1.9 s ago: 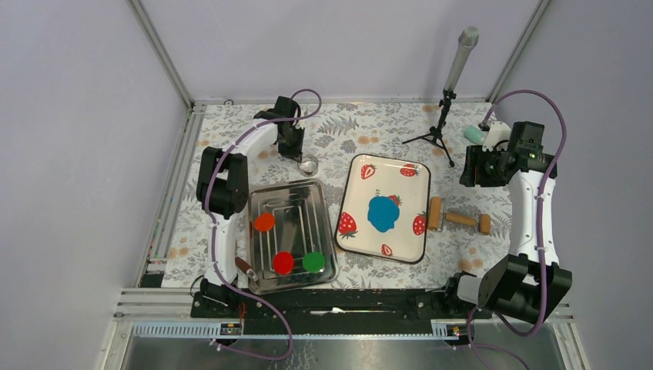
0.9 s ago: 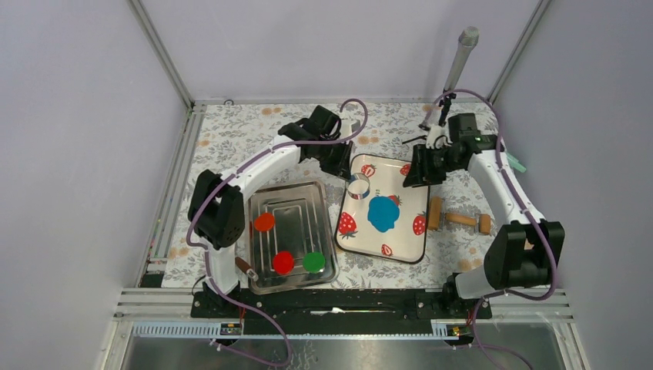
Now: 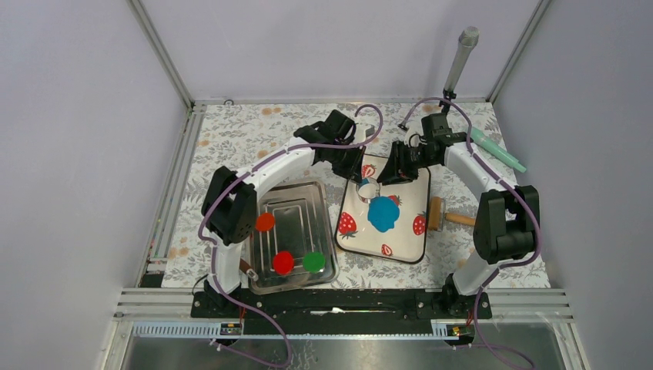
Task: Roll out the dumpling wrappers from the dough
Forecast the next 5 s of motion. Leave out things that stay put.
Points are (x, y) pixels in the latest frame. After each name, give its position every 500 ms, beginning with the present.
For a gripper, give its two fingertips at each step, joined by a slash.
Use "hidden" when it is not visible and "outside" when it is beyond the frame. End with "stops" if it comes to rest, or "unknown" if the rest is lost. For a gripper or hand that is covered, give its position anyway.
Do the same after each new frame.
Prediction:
metal ring cutter: (368, 190) (371, 196) (381, 205) (385, 209) (385, 208) (384, 209) (383, 207) (382, 204) stops
robot's left gripper: (361, 182)/(362, 183) (365, 187)/(366, 188) (376, 194)/(376, 194) (379, 199)/(379, 199) (378, 199)/(379, 199) (377, 200)/(378, 200) (377, 201)/(378, 201) (367, 191)/(375, 195) (356, 193)/(366, 196) (362, 199)/(369, 201) (361, 198)/(369, 199)
robot's right gripper: (377, 181)/(381, 183) (381, 193)/(382, 193) (393, 197)/(393, 197) (397, 205)/(397, 205) (396, 205)/(396, 205) (395, 206)/(395, 206) (395, 207)/(395, 207) (395, 197)/(396, 197) (397, 205)/(401, 206) (391, 204)/(395, 205) (392, 200)/(392, 200)

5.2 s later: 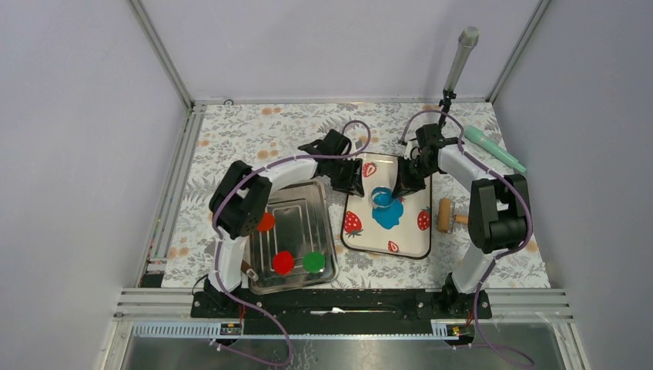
robot's left gripper: (355, 194)/(364, 195) (366, 190)/(373, 191) (377, 197)/(384, 198) (380, 198)/(386, 199) (383, 200)/(383, 200) stops

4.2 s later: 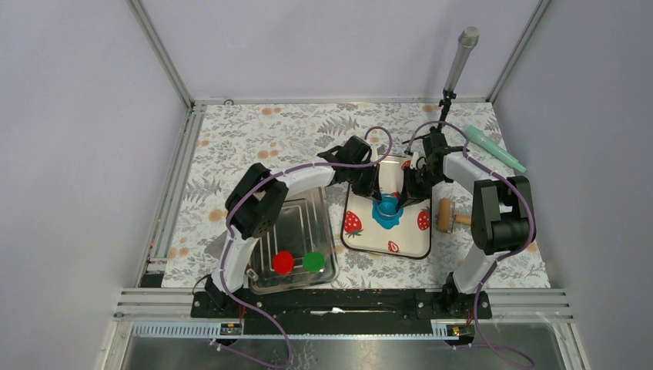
robot's left gripper: (381, 200)/(381, 200) (379, 201)/(379, 201) (378, 200)/(379, 200) (367, 186)/(376, 190) (378, 207)/(382, 218) (383, 211)/(385, 221) (385, 214)/(386, 217) stops
robot's right gripper: (399, 206)/(399, 206) (398, 207)/(398, 207) (397, 207)/(397, 207) (394, 190)/(399, 190) (390, 194)/(395, 193) (391, 196)/(394, 195) (391, 198)/(394, 197) (389, 197)/(391, 196) (387, 199)/(388, 198) stops

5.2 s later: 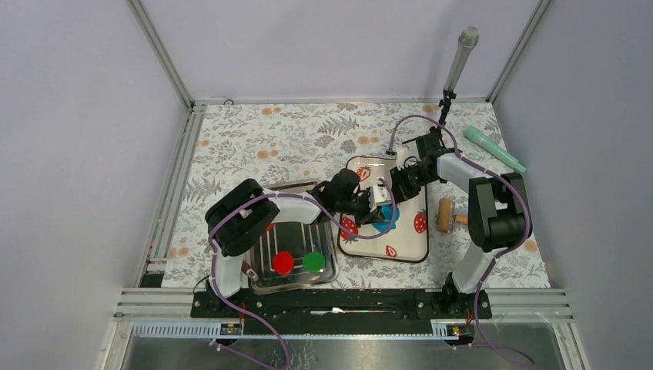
robot's left gripper: (382, 218)/(383, 219) (385, 221)/(385, 222) (380, 220)/(380, 221) (372, 211)/(372, 211) (376, 214)/(376, 215) (347, 210)/(349, 214) (331, 192)/(337, 201) (346, 182)/(356, 188) (363, 187)/(374, 191) (374, 193)/(384, 196) (375, 196)/(383, 198)
robot's right gripper: (390, 204)/(390, 204) (389, 203)/(389, 203) (389, 207)/(389, 207) (390, 206)/(390, 206) (391, 204)/(391, 204) (390, 199)/(394, 198) (393, 202)/(405, 195) (403, 207)/(414, 201) (399, 239)/(407, 214) (396, 226)/(403, 202) (395, 222)/(401, 199)

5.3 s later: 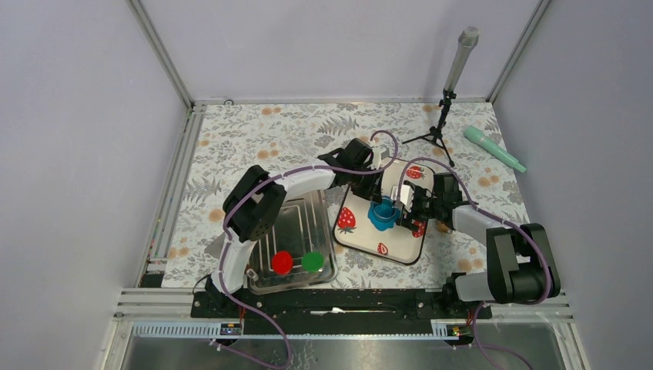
metal ring cutter: (384, 211) (384, 211) (384, 211) (385, 210) (383, 204) (383, 199) (378, 190) (373, 179) (367, 170) (339, 161) (328, 165)
robot's left gripper: (377, 200)/(381, 201) (378, 202)/(379, 202) (378, 201)/(379, 201) (378, 201)/(378, 201) (376, 197)/(377, 197) (375, 195)/(376, 195) (376, 194)/(377, 195) (374, 181)/(374, 181) (359, 164)/(359, 165) (323, 152)/(324, 152) (316, 158)/(320, 159)
robot's right gripper: (395, 221)/(399, 198) (395, 218)/(399, 196) (396, 219)/(399, 195) (395, 218)/(398, 194) (393, 207)/(397, 190) (394, 199)/(398, 187) (396, 195)/(401, 185) (399, 191)/(408, 180) (396, 193)/(404, 189) (391, 191)/(401, 189) (391, 195)/(404, 196)

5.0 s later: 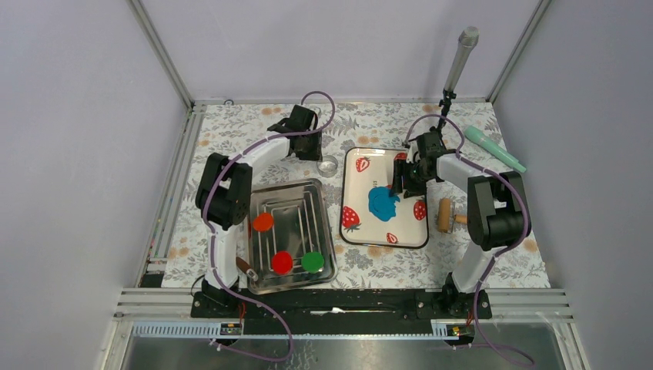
blue dough: (383, 203) (383, 203) (383, 203) (379, 202) (379, 201) (379, 204) (381, 204) (382, 204) (383, 203) (387, 194) (389, 188)
robot's left gripper: (316, 159)/(321, 159) (332, 164)/(338, 164) (340, 187)/(349, 188) (339, 190)/(347, 191) (340, 191)/(345, 192) (342, 191)/(344, 191) (342, 189)/(344, 189) (341, 185)/(343, 185) (340, 180)/(342, 180) stops
robot's right gripper: (391, 195)/(404, 196) (387, 193)/(398, 195) (384, 192)/(392, 195) (382, 192)/(385, 193) (381, 190)/(382, 190) (371, 187)/(371, 187) (362, 192)/(363, 192) (365, 206)/(365, 206) (396, 199)/(396, 199) (410, 159)/(410, 159) (408, 130)/(409, 131)

